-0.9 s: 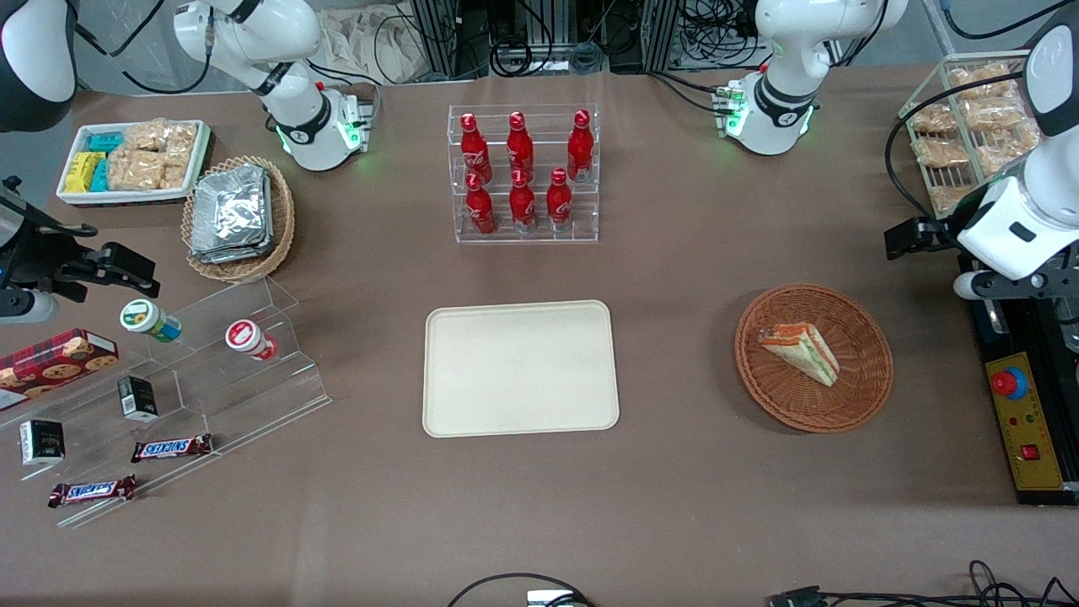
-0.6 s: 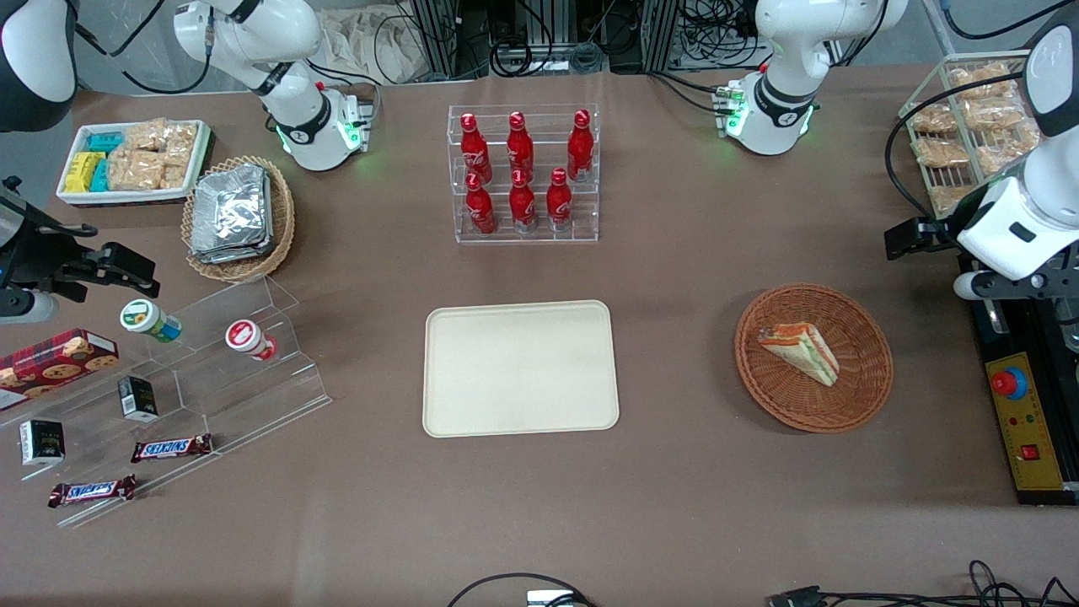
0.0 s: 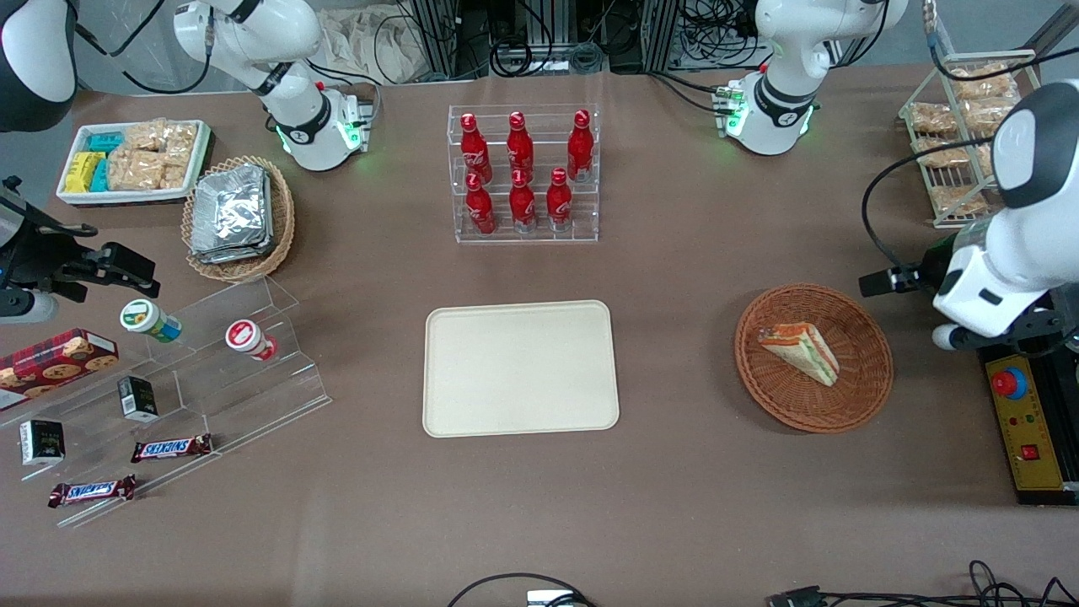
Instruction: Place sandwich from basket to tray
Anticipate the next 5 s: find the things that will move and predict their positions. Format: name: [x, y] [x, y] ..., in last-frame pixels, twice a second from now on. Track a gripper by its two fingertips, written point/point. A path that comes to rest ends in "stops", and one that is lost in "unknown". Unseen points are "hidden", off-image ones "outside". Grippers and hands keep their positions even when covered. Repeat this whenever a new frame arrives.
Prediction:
triangular sandwich: [803, 351] [803, 351] [803, 351] [803, 351] [802, 348] [795, 334] [738, 326] hidden hidden hidden hidden
gripper: [867, 288]/[927, 276] [843, 330]/[885, 296] [814, 350]/[846, 315] [796, 362]/[823, 326] [789, 356]/[804, 336] [795, 327]/[809, 320] [727, 307]/[739, 307] [632, 319]/[643, 320] [597, 346]/[607, 347] [589, 354]/[604, 356] [574, 362]/[618, 368]

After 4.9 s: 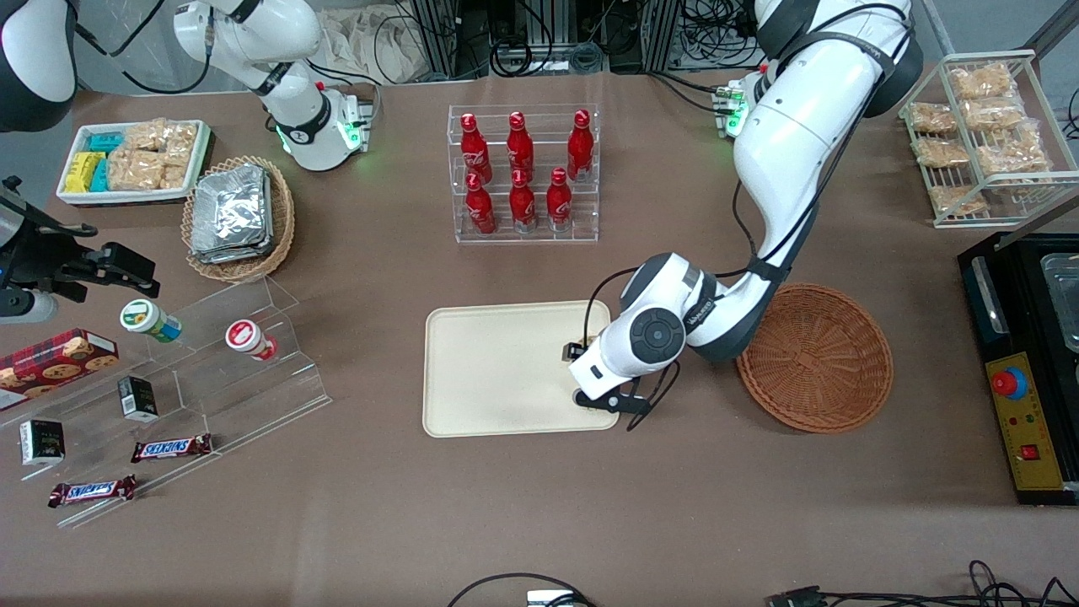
gripper: [576, 360]/[616, 365] [631, 348]/[686, 352] [775, 297]/[841, 300] [828, 282]/[894, 283] [823, 269]/[890, 270] [847, 262]/[914, 264] [872, 248]/[939, 253] stops

